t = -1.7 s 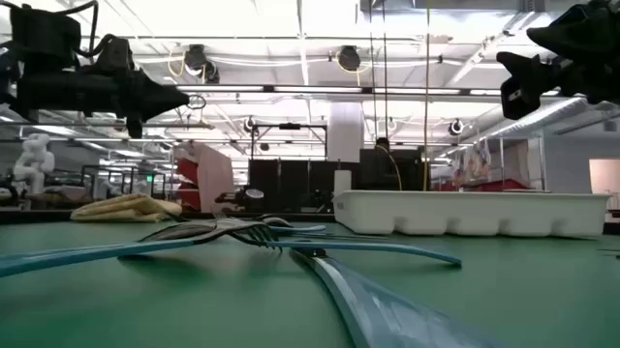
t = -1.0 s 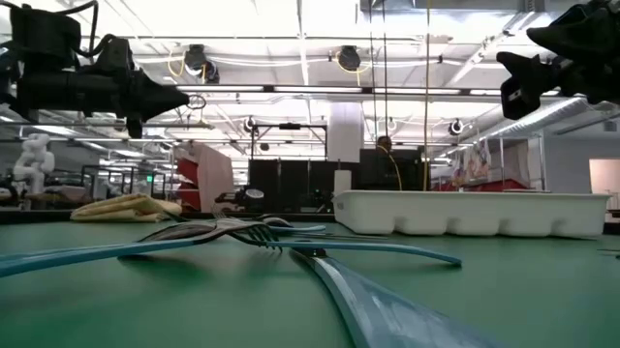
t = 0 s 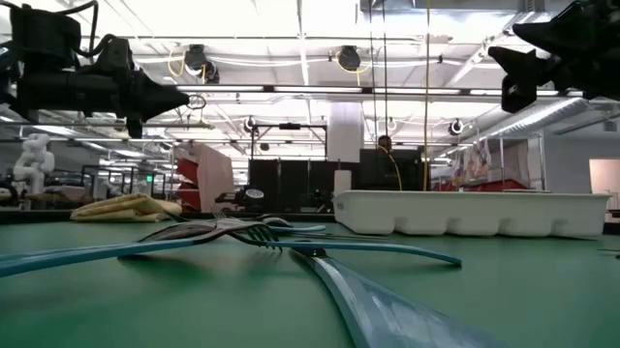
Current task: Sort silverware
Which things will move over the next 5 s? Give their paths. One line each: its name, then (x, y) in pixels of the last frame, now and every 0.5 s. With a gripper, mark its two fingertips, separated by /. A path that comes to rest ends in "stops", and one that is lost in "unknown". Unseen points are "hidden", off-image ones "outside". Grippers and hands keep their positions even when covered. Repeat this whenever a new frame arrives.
robot's left gripper: (190, 101)/(190, 100) (190, 96)/(190, 95) (185, 86)/(185, 84) (193, 34)/(192, 33) outside (256, 109)/(257, 107) (245, 173)/(236, 173) (243, 202)/(232, 204) (246, 206)/(234, 208) (248, 212)/(237, 215) (240, 224)/(228, 226)
robot's right gripper: (509, 29)/(489, 49) (477, 66)/(470, 84) (470, 77)/(468, 94) (470, 76)/(468, 94) (471, 76)/(468, 94) (469, 92)/(467, 113) (469, 98)/(468, 118) stops

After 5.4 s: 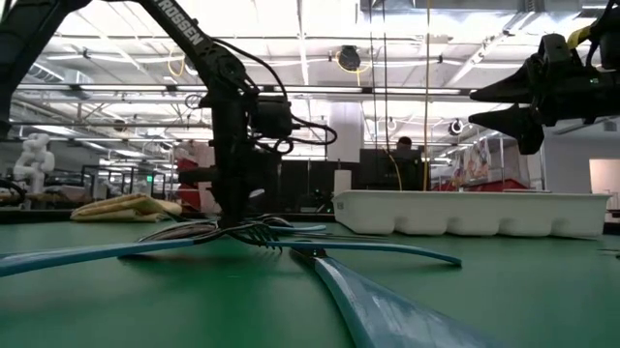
blue-handled fork: (231, 221) (235, 195) (299, 131) (331, 148) (356, 166) (357, 187) (356, 189) (359, 189) (362, 188) (363, 185) (364, 183)
robot's left gripper: (232, 238)/(229, 239) (230, 207)/(229, 207) (307, 138)/(306, 138) (334, 176)/(333, 176) (357, 163)/(356, 164) (358, 192)/(357, 193) (361, 195)/(358, 196) (364, 194)/(361, 196) (367, 193)/(364, 194) (370, 188)/(367, 190) (362, 181)/(360, 182)

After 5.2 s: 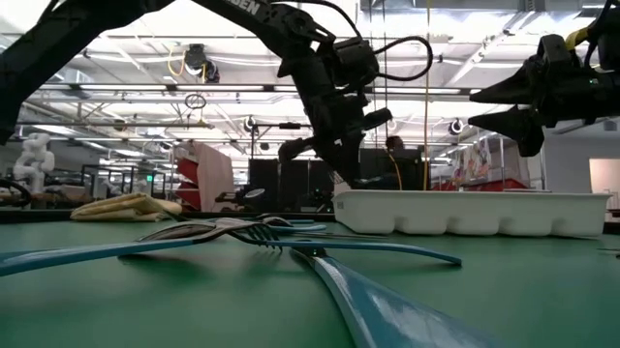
blue-handled fork: (364, 182) (356, 185) (349, 188) (350, 189) (364, 184) hidden hidden hidden hidden hidden hidden
robot's left gripper: (357, 183)/(354, 184) (374, 175)/(371, 176) (363, 178)/(360, 179) (348, 186)/(345, 187) (360, 183)/(357, 185) (365, 181)/(351, 187) (336, 140)/(333, 146) (254, 183)/(261, 185) (262, 197)/(269, 198) (258, 198)/(270, 199) (259, 210)/(270, 212)

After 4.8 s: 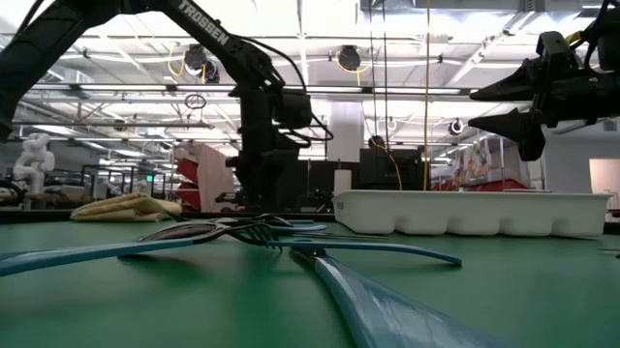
robot's left gripper: (255, 206)/(266, 208) (257, 221)/(266, 222) (263, 216)/(264, 217) (263, 217)/(264, 217) (271, 215)/(277, 215) (273, 217)/(274, 217) (272, 214)/(272, 214) (281, 194)/(282, 194) (276, 201)/(286, 201) (275, 214)/(283, 216) (278, 215)/(278, 215)

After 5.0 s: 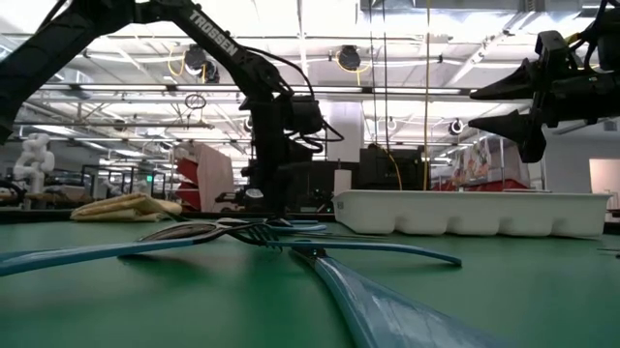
blue-handled fork: (271, 222) (271, 222) (271, 222) (271, 222) (269, 222) (258, 217) (264, 197) (332, 140) (379, 101) (389, 95) (390, 102)
robot's left gripper: (278, 215)/(278, 215) (287, 200)/(287, 200) (279, 200)/(287, 200) (271, 220)/(281, 223) (274, 224)/(274, 224) (271, 215)/(271, 215) (274, 202)/(274, 202) (375, 113)/(375, 113) (406, 86)/(406, 86) (406, 91)/(406, 91) (405, 95)/(405, 95)
robot's right gripper: (468, 99)/(467, 123) (468, 99)/(467, 124) (468, 98)/(467, 124) (468, 98)/(467, 124) (467, 99)/(467, 125) (467, 99)/(467, 124) (467, 99)/(467, 125) (468, 96)/(467, 123) (469, 74)/(466, 102) (455, 91)/(457, 117) (411, 79)/(417, 103)

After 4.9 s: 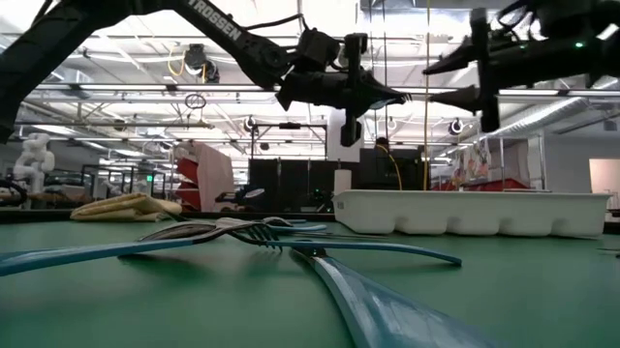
blue-handled fork: (389, 102) (390, 102) (393, 107) (401, 123) (408, 130) (412, 109) hidden hidden hidden hidden hidden
robot's left gripper: (405, 95)/(405, 95) (405, 95)/(405, 95) (405, 98)/(405, 98) (396, 108)/(397, 94) (371, 78)/(371, 59) (350, 56)/(349, 38) (346, 18)/outside outside outside stops
robot's right gripper: (419, 74)/(425, 98) (400, 83)/(405, 107) (393, 96)/(394, 100) (398, 104)/(398, 104) (392, 95)/(392, 95) (383, 12)/(383, 12) outside outside outside outside outside

